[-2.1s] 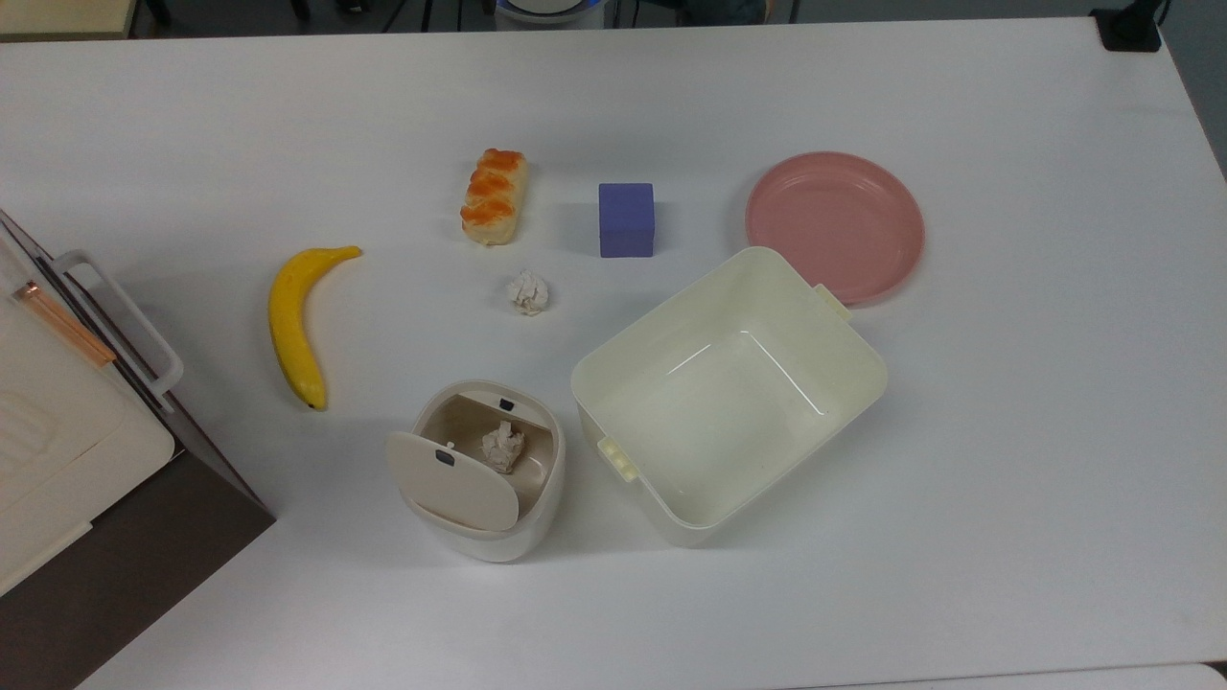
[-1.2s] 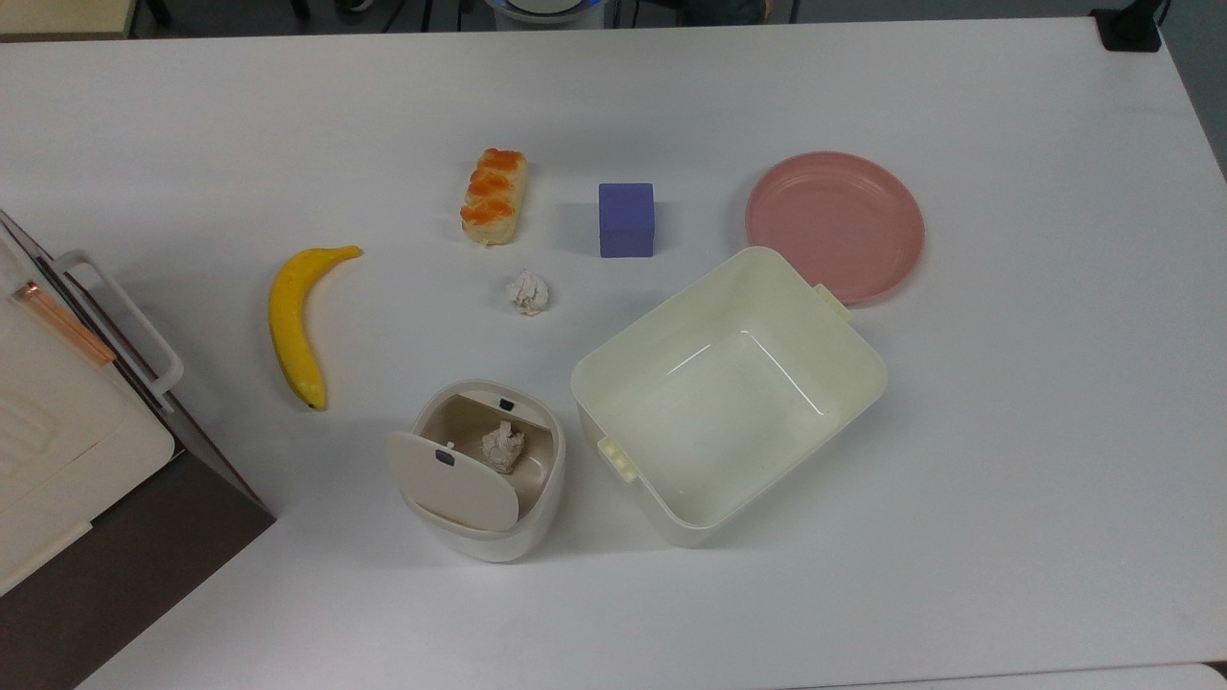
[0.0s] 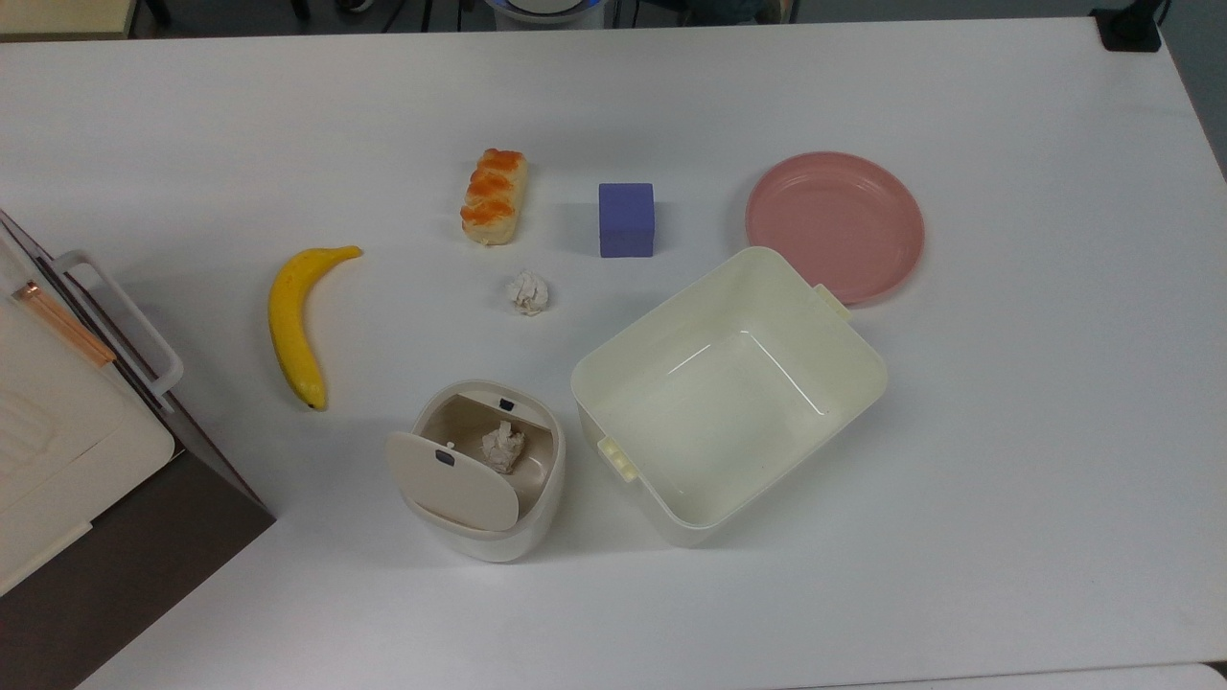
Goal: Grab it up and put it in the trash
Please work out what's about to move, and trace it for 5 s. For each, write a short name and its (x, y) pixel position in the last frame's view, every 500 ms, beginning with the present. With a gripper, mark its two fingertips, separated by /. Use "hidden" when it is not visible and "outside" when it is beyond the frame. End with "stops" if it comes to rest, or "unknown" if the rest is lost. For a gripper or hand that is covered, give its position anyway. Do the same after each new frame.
gripper: (357, 1)/(466, 9) outside/(465, 3) outside outside outside outside (353, 80)/(452, 94) (409, 168)/(501, 175) (427, 191)/(513, 194) (461, 245)/(540, 247) (462, 263)/(540, 266)

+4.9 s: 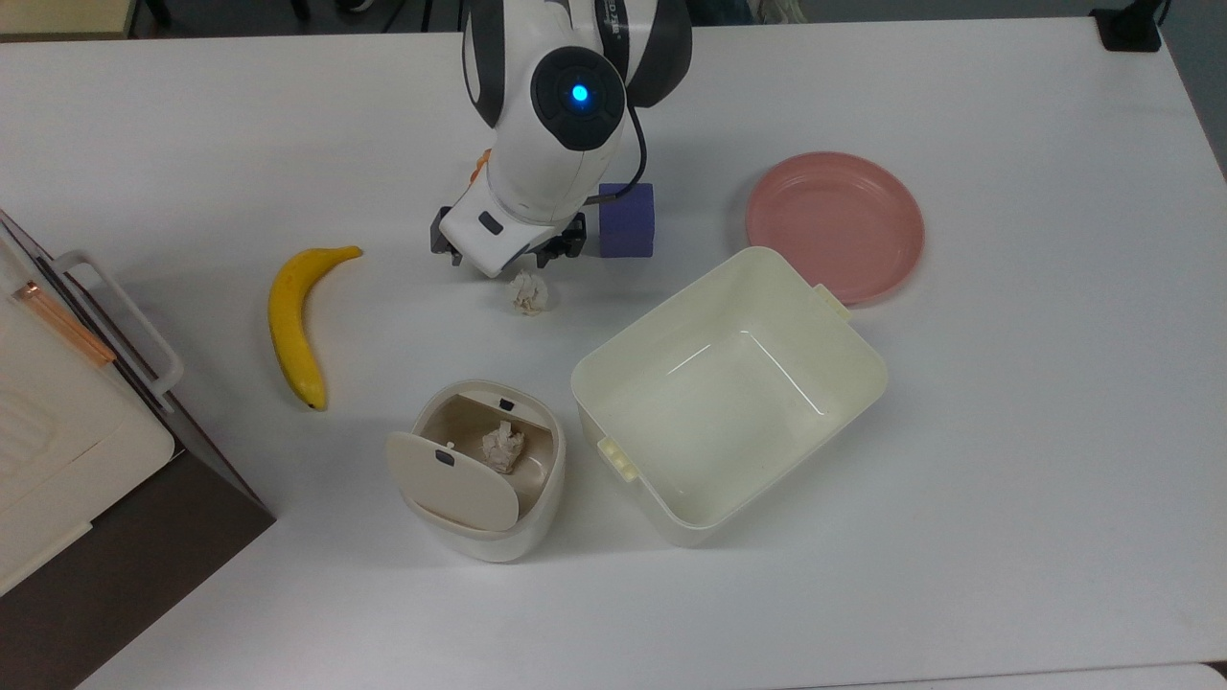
crumpled white paper ball: (527, 293) (524, 298) (514, 307) (507, 313) (468, 333) (431, 370) (432, 390) (456, 422) (488, 457) (517, 477) (523, 481)
gripper: (460, 256)/(538, 260) (465, 279)/(539, 281) (498, 290)/(521, 290) (503, 294)/(516, 294) (464, 314)/(477, 315) (433, 356)/(447, 359) (432, 377)/(446, 381) (464, 410)/(478, 413) (470, 439)/(500, 445) (423, 419)/(520, 439) (329, 260)/(430, 298)

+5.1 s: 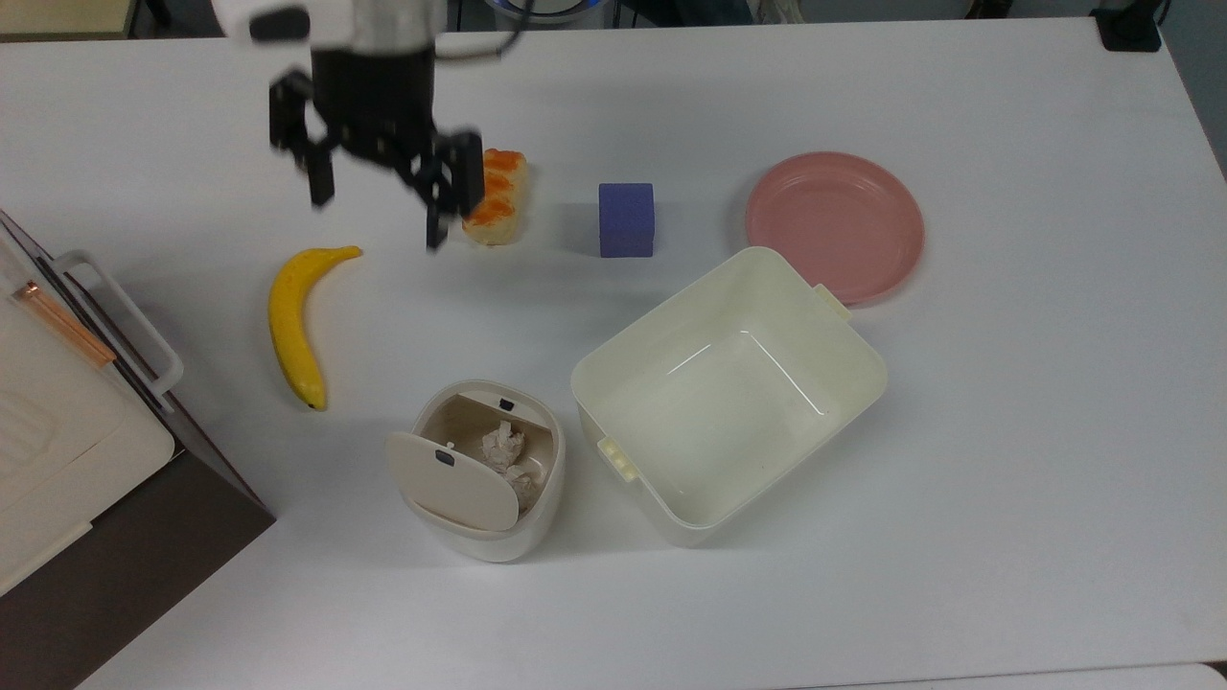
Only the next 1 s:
gripper: (329, 216)/(429, 255) (354, 1)/(463, 27) outside/(458, 11)

